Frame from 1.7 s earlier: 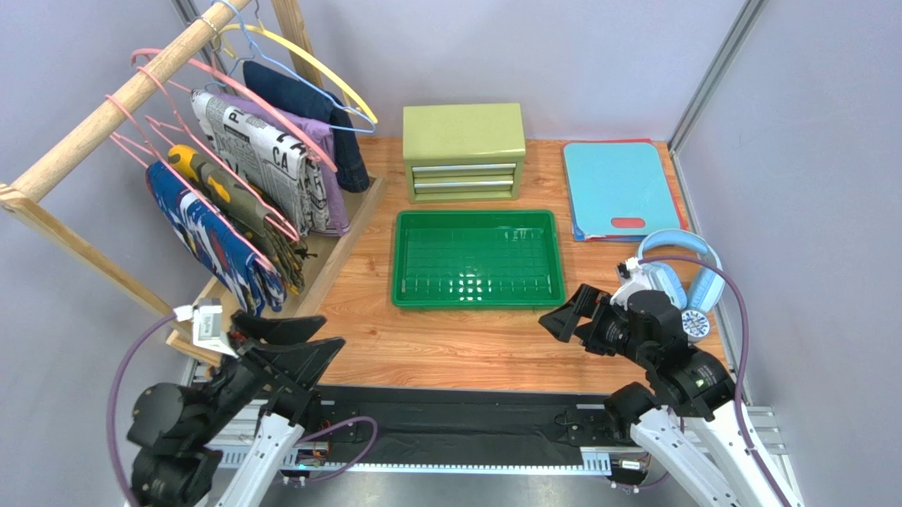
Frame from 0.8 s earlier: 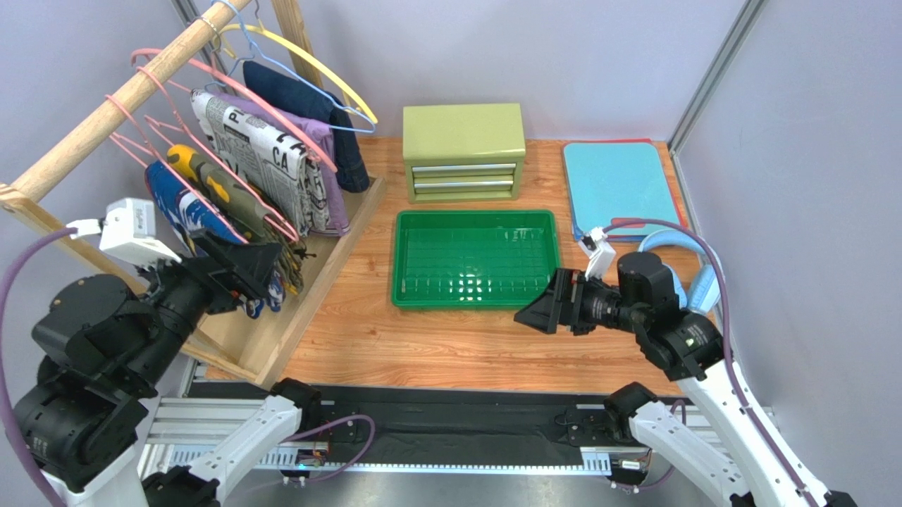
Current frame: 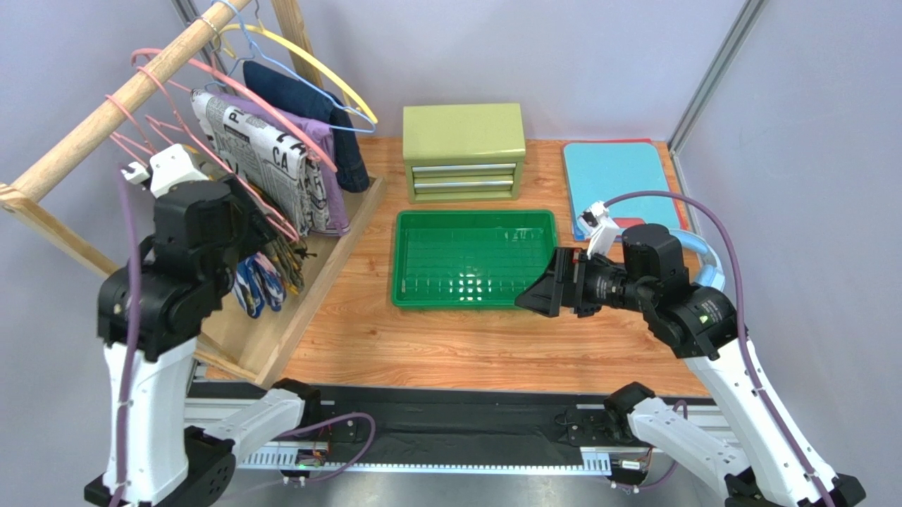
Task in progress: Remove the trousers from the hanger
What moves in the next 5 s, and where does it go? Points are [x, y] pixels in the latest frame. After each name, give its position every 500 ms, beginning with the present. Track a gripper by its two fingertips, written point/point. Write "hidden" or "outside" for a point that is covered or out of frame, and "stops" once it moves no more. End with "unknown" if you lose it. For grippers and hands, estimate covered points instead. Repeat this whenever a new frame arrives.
blue patterned trousers: [218, 244] [218, 244] [218, 244] [217, 246] [215, 250] [231, 274] [229, 284] [223, 291] [224, 303] [227, 326] [253, 362]
pink wire hanger: [178, 189] [178, 189] [178, 189] [175, 190] [171, 192] [162, 195] [151, 197] [141, 203] [135, 220] [135, 256] [199, 291]
robot's left gripper: [228, 231]/[264, 211] [218, 242]/[243, 227] [217, 220]/[234, 209] [205, 215]/[216, 207] [205, 212]/[205, 212] [190, 211]/[190, 211] [167, 210]/[167, 210] [156, 206]/[156, 206] [157, 227]/[157, 227] [153, 274]/[153, 274] [188, 328]/[188, 328]
robot's right gripper: [516, 298]/[543, 300] [518, 297]/[545, 299] [520, 298]/[548, 300] [522, 298]/[549, 299] [523, 296]/[551, 296] [521, 293]/[549, 294] [513, 285]/[541, 287] [511, 280]/[538, 282] [508, 280]/[535, 282] [506, 282]/[533, 284] [506, 291]/[532, 293]

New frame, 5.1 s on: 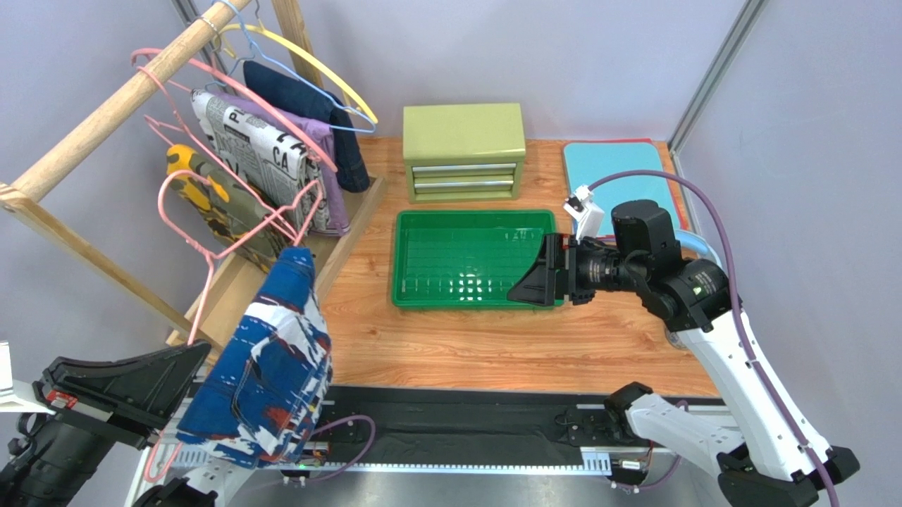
blue patterned trousers: [266, 372] [318, 376] [368, 293] [397, 230] [394, 212] [393, 199] [381, 192] stops
pink wire hanger: [228, 297] [312, 289] [361, 215] [370, 154] [374, 134] [365, 125] [355, 121] [355, 121] [353, 123] stops
robot's left gripper: [209, 338]/[209, 338] [297, 313]/[297, 313] [359, 210]/[359, 210] [372, 155]/[372, 155] [376, 127]/[376, 127] [362, 128]/[362, 128] [355, 124]/[355, 124] [354, 125]/[354, 125] [349, 129]/[349, 129] [343, 133]/[343, 133] [343, 134]/[343, 134]
robot's right gripper: [508, 292]/[534, 295] [516, 298]/[545, 301] [520, 278]/[552, 283] [492, 258]/[531, 254] [415, 234]/[459, 221] [374, 218]/[419, 205] [364, 204]/[404, 196] [365, 208]/[407, 199] [380, 204]/[418, 198] [376, 211]/[419, 202] [365, 210]/[410, 200]

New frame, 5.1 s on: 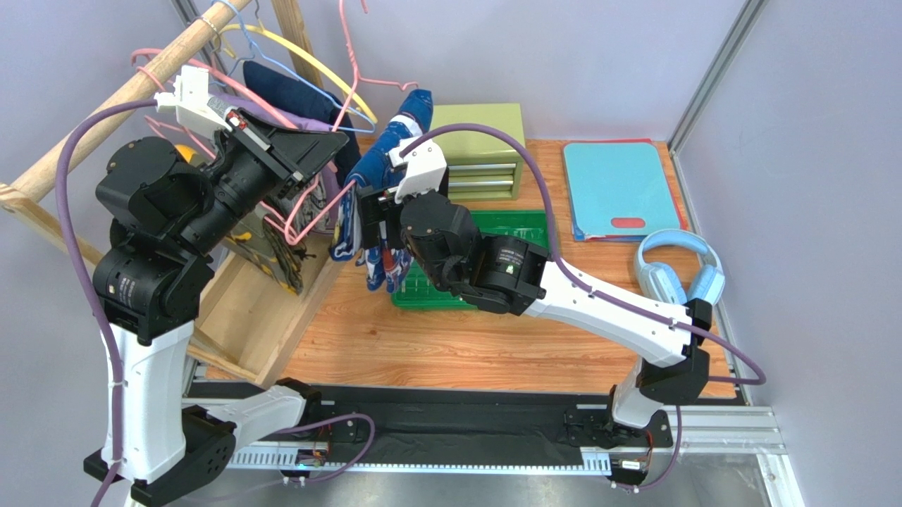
blue patterned trousers: [385, 193] [388, 193] [380, 186] [397, 186] [410, 205] [407, 205] [417, 180] [422, 157] [530, 186] [546, 212] [558, 216]
pink wire hanger: [350, 127] [351, 127] [343, 125] [351, 131] [374, 142] [374, 147] [367, 168] [355, 192] [346, 193] stops
robot's left gripper: [343, 134]/[343, 134] [344, 134]/[344, 134] [344, 133]/[344, 133] [346, 143]/[346, 143] [361, 154]/[361, 154] [363, 160]/[363, 160] [366, 184]/[366, 184] [359, 205]/[359, 205] [342, 205]/[342, 205] stops
robot's right gripper: [361, 206]/[406, 196] [376, 195]/[404, 190] [377, 180]/[382, 179] [389, 185]/[391, 184] [407, 191]/[409, 190] [405, 177]/[406, 177] [414, 144]/[416, 143] [426, 122]/[428, 121] [544, 148]/[546, 147] [548, 222]/[549, 221] [570, 191]/[571, 191]

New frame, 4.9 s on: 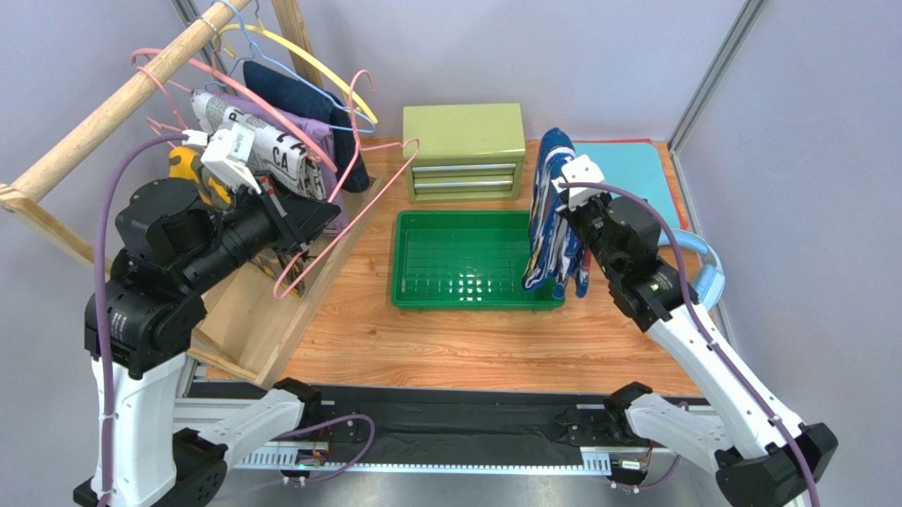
blue patterned trousers: [560, 217] [543, 210] [496, 228] [467, 249] [458, 254] stops
pink wire hanger: [348, 190] [338, 194] [330, 198] [324, 204] [322, 206] [339, 205] [375, 203] [380, 208] [377, 214] [401, 239] [405, 254]
robot's left gripper: [340, 205]/[340, 205] [328, 212]/[328, 212] [322, 215]/[322, 215] [316, 221]/[316, 221] [312, 223]/[312, 223] [336, 216]/[336, 216] [366, 211]/[366, 211] [369, 222]/[369, 222] [371, 233]/[371, 233] [378, 262]/[383, 263] [380, 297]/[369, 299]
robot's right gripper: [570, 192]/[572, 192] [554, 181]/[555, 180] [498, 213]/[499, 212] [443, 245]/[444, 243] [426, 274]/[443, 252] [439, 283]/[473, 263] [388, 201]/[421, 204] [368, 178]/[379, 184] [362, 179]/[362, 179] [379, 214]/[379, 214] [376, 238]/[376, 238]

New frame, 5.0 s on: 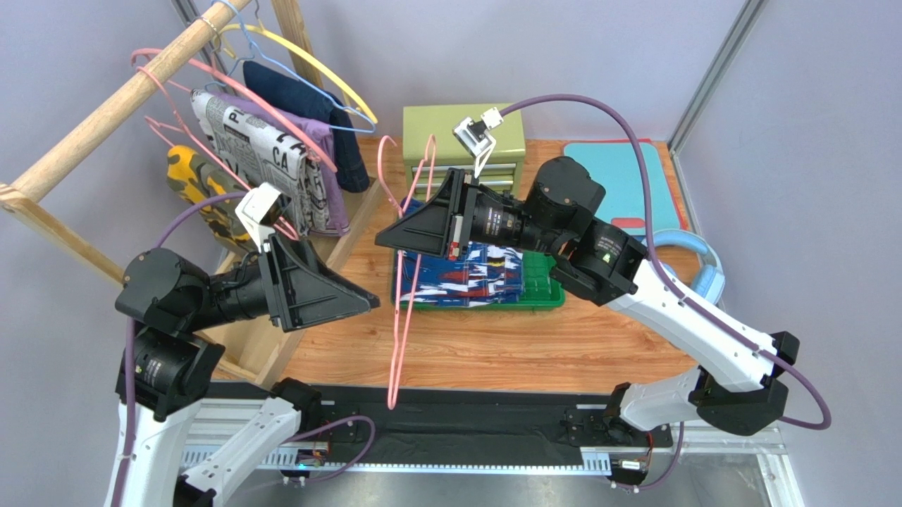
pink wire hanger: [406, 254] [383, 262] [360, 274] [341, 294] [284, 311] [290, 237] [290, 180] [286, 128] [264, 115] [248, 117] [239, 119]
robot's left gripper: [380, 297]/[370, 300] [379, 293]/[367, 294] [377, 292]/[372, 291] [355, 307]/[355, 307] [304, 332]/[304, 332] [318, 240]/[318, 240] [321, 162]/[321, 162] [319, 107]/[319, 107] [287, 95]/[287, 95] [277, 93]/[277, 93] [268, 91]/[268, 91]
robot's right gripper: [379, 238]/[379, 238] [357, 242]/[357, 242] [337, 255]/[337, 255] [321, 275]/[325, 274] [438, 266]/[455, 260] [481, 273]/[505, 269] [508, 272]/[533, 269] [543, 263]/[566, 262] [548, 256]/[576, 255] stops

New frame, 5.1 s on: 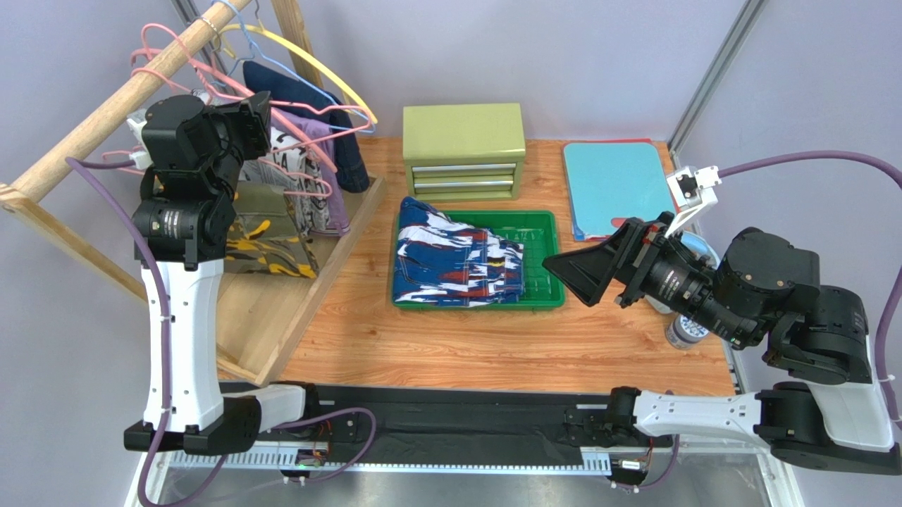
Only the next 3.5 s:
pink wire hanger: [237, 120] [238, 137] [232, 143] [229, 144] stops
robot's left gripper: [266, 94]/[266, 94] [271, 111]/[271, 111] [298, 149]/[292, 123] [314, 177]/[307, 138] [336, 246]/[340, 226] [365, 300]/[372, 299] [387, 328]/[387, 332] [409, 324]/[406, 329]
robot's right gripper: [543, 256]/[573, 253] [530, 256]/[563, 252] [519, 263]/[553, 259] [508, 268]/[541, 265] [497, 279]/[529, 281] [494, 317]/[516, 329] [501, 338]/[512, 348] [509, 328]/[517, 339]

